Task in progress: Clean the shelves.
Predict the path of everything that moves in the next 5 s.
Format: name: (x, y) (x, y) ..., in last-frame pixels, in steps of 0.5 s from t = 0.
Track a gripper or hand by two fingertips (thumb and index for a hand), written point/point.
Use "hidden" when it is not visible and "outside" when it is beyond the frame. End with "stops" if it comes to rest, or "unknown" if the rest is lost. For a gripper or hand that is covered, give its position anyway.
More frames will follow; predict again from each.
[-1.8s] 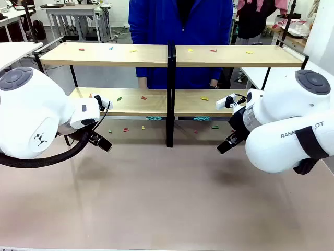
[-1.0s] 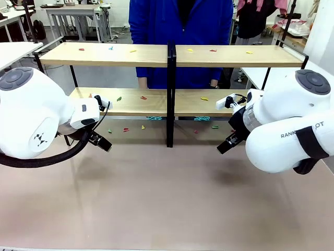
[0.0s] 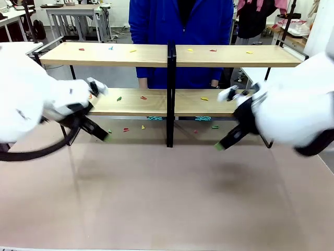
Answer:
turquoise microfiber duster: (198, 116) (198, 116) (195, 112) (187, 80) (184, 28) (194, 6) (210, 4) (222, 8) (234, 13) (239, 15) (238, 17)
hand on the right: (209, 103)/(212, 109) (209, 103)/(212, 109) (206, 92)/(209, 101) (204, 70)/(202, 78) (192, 23)/(190, 31) (194, 1)/(195, 9) (206, 1)/(208, 8) (210, 8)/(213, 16) (213, 15)/(216, 23) stops
robot's left gripper: (109, 140)/(93, 129) (31, 68)/(15, 57) (5, 41)/outside (15, 49)/outside (19, 58)/(3, 52) (27, 64)/(12, 58) stops
robot's right gripper: (233, 135)/(218, 147) (321, 90)/(306, 101) outside outside outside outside outside outside outside outside outside

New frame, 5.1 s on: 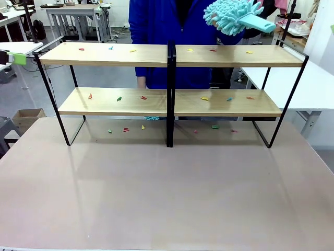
turquoise microfiber duster: (237, 18) (235, 19) (231, 19) (230, 18) (230, 17) (229, 16) (228, 17) (230, 17) (258, 19) (280, 76) (289, 87)
hand on the left: (146, 101)/(142, 107) (147, 101)/(143, 107) (147, 101)/(143, 107) (147, 101)/(144, 107) (147, 101)/(144, 107) (147, 101)/(144, 107) (148, 100)/(145, 107) (148, 101)/(145, 108) (145, 111)/(141, 117) (145, 115)/(140, 120) (157, 104)/(154, 109)
hand on the right: (212, 16)/(216, 25) (212, 17)/(216, 26) (210, 17)/(214, 25) (209, 16)/(214, 24) (209, 15)/(213, 24) (209, 14)/(213, 23) (205, 14)/(202, 21) (200, 50)/(198, 56) (206, 108)/(210, 113) (206, 113)/(210, 119) (199, 104)/(202, 111)
robot's right gripper: outside/(332, 28) (273, 44)/(264, 20) (252, 37)/(243, 6) (250, 40)/(239, 12) (245, 37)/(233, 9) (238, 31)/(232, 17) (236, 29)/(234, 24) (237, 30)/(235, 27) (298, 26)/(297, 23) outside outside

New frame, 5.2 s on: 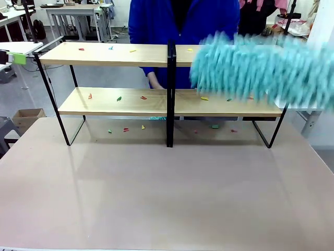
turquoise microfiber duster: (290, 75) hidden hidden hidden (287, 64) (282, 79) (276, 97) (274, 109) (281, 96) (258, 94) (223, 83)
turquoise microfiber duster: (159, 114) (158, 109) (156, 86) (158, 68) (155, 73) (139, 74) (121, 74) (102, 74) (89, 76) (86, 75) (102, 66)
orange paper scrap: (90, 96) (90, 96) (90, 96) (90, 96) (90, 96) (88, 96) (85, 96) (83, 96) hidden (70, 132) (70, 132)
green paper scrap: (119, 99) (119, 99) (119, 99) (119, 99) (119, 99) hidden hidden hidden hidden (79, 128) (79, 128)
red paper scrap: (144, 98) (144, 98) (144, 98) (144, 98) (144, 98) hidden hidden hidden hidden (74, 126) (74, 126)
hand on the left: (166, 96)/(163, 102) (168, 84)/(165, 89) (161, 66)/(156, 69) (156, 42)/(152, 48) (155, 44)/(151, 49) (145, 45)/(140, 50) (133, 45)/(127, 49) (122, 46)/(115, 49) (116, 46)/(107, 48) (119, 46)/(110, 50) (126, 51)/(119, 54)
hand on the right: (196, 99)/(197, 107) (194, 91)/(195, 99) (216, 98)/(217, 106) (215, 96)/(216, 104) (213, 96)/(214, 104) (212, 96)/(213, 104) stops
robot's right gripper: outside outside outside outside outside outside (279, 141)/(279, 141) outside outside (311, 113)/(312, 113) (288, 109)/(288, 108)

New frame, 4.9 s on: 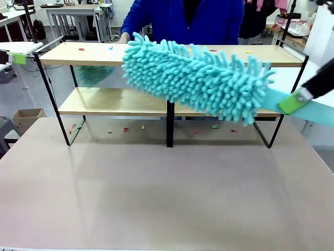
turquoise microfiber duster: (227, 87) (206, 67) (185, 48) (168, 35) (161, 44) (140, 42) (112, 42) (103, 41) (142, 53) (172, 36) (237, 8)
turquoise microfiber duster: (102, 66) hidden hidden hidden hidden (161, 90) (187, 35) (184, 15) (177, 31) hidden (194, 40)
red paper scrap: (81, 50) (81, 50) (81, 50) (81, 50) (81, 50) (81, 50) (79, 50) hidden (62, 149) stops
blue paper scrap: (111, 49) (111, 49) (111, 49) (111, 49) (111, 49) (111, 49) hidden hidden (106, 144) (114, 143) (114, 143)
yellow paper strip: hidden hidden hidden (133, 51) (132, 51) (131, 51) hidden hidden (85, 163) (89, 166) (89, 166)
yellow paper scrap: (190, 50) (190, 50) (190, 50) (190, 50) hidden (190, 50) (190, 50) (190, 50) (190, 50) hidden (203, 51)
hand on the left: (125, 45)/(117, 49) (131, 71)/(125, 74) (138, 96)/(132, 100) (143, 116)/(138, 120) (144, 109)/(140, 114) (152, 81)/(149, 87) (169, 36)/(168, 42) (174, 16)/(173, 24) (173, 18)/(172, 25) (180, 22)/(178, 29) (193, 25)/(190, 31)
hand on the right: (211, 96)/(212, 104) (209, 103)/(211, 110) (206, 111)/(209, 116) (204, 117)/(207, 120) (204, 110)/(208, 115) (206, 99)/(209, 106) (209, 97)/(211, 104) (211, 95)/(212, 103) (211, 96)/(213, 103) stops
robot's right gripper: (282, 108)/(282, 107) (237, 63)/(235, 63) (180, 36)/(176, 35) (187, 52)/(183, 52) (172, 56)/(168, 56) (148, 50)/(144, 50) (124, 50)/(120, 50) (129, 43)/(125, 43) (184, 41)/(182, 39) (219, 31)/(218, 28) (309, 8)/(310, 1)

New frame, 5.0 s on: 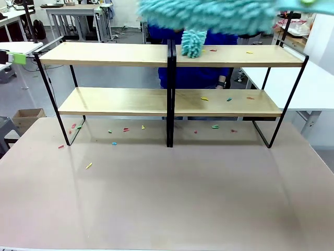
turquoise microfiber duster: (237, 8) hidden hidden hidden hidden hidden hidden hidden hidden (297, 198) (250, 167)
turquoise microfiber duster: (194, 40) (226, 38) (258, 37) (262, 37) (246, 40) (230, 42) hidden hidden hidden (140, 111) (142, 89)
yellow paper scrap: (203, 51) hidden hidden hidden hidden (275, 124) stops
red paper scrap: (213, 51) hidden hidden hidden hidden (245, 124) stops
yellow paper scrap: (249, 52) hidden hidden hidden hidden (281, 130) stops
hand on the left: (193, 25)/(190, 31) (217, 24)/(215, 32) (242, 24)/(241, 32) (239, 28)/(238, 36) (217, 35)/(216, 42) (196, 42)/(194, 48) (165, 76)/(162, 82) (140, 103)/(136, 109) (137, 101)/(133, 107) (134, 98)/(130, 105) (134, 69)/(131, 76)
hand on the right: (213, 97)/(215, 104) (216, 97)/(218, 104) (219, 96)/(220, 104) (219, 96)/(221, 104) (218, 97)/(220, 104) (217, 97)/(219, 105) (209, 100)/(212, 107) (203, 103)/(206, 109) (203, 103)/(206, 109) (202, 103)/(206, 109) (199, 99)/(201, 107)
robot's right gripper: (309, 8)/(310, 1) outside outside outside outside outside outside outside outside outside (280, 180)/(277, 179)

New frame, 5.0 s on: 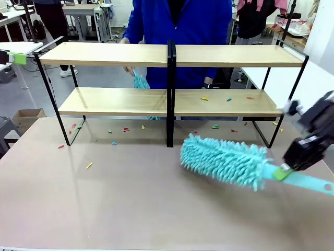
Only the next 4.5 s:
turquoise microfiber duster: (250, 167) (253, 169) (283, 169) (308, 175) (299, 168) (267, 158) (227, 152) (214, 146) (226, 145) (257, 140)
turquoise microfiber duster: (142, 89) (147, 88) (151, 106) (138, 107) (112, 110) (93, 109) (87, 106) (106, 99) (133, 97) (144, 108)
orange paper scrap: (70, 132) (70, 132) (70, 132) (70, 132) (70, 132) (68, 132) (61, 131) stops
green paper scrap: (79, 128) (79, 128) (79, 128) (79, 128) (79, 128) hidden hidden (66, 127) stops
green paper scrap: (110, 131) (110, 131) (110, 131) (106, 131) (100, 131) hidden hidden (65, 128) stops
red paper scrap: (126, 130) (126, 130) (126, 130) (126, 130) hidden hidden hidden (68, 129) stops
yellow paper scrap: (143, 127) (143, 127) (143, 127) (143, 127) hidden hidden hidden (66, 125) stops
hand on the left: (134, 69)/(131, 76) (141, 68)/(138, 73) (150, 84)/(144, 87) (140, 85)/(134, 88) (124, 87)/(118, 89) (113, 87)/(106, 89) (112, 86)/(104, 87) (119, 84)/(112, 83) (139, 85)/(129, 84) (146, 96)/(141, 101)
robot's right gripper: (280, 180)/(277, 179) (277, 180)/(275, 180) (331, 183)/(330, 182) outside outside (301, 169)/(300, 168) (245, 167)/(243, 165) (228, 157)/(226, 156) (240, 159)/(237, 158) (268, 151)/(265, 150)

